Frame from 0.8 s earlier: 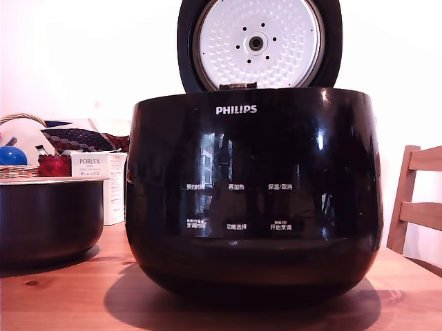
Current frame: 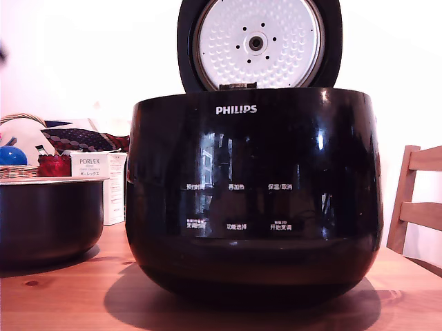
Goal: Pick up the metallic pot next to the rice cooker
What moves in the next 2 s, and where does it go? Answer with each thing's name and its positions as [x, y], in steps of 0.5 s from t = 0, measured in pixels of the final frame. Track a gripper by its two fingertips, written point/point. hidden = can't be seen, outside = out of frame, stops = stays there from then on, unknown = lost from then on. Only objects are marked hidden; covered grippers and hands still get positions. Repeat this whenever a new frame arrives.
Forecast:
dark metallic pot: [40, 223] [40, 223] [40, 223] [37, 223] [40, 186]
robot gripper: outside outside [10, 199]/[0, 205] [4, 208]/[0, 210] [11, 165]/[4, 167]

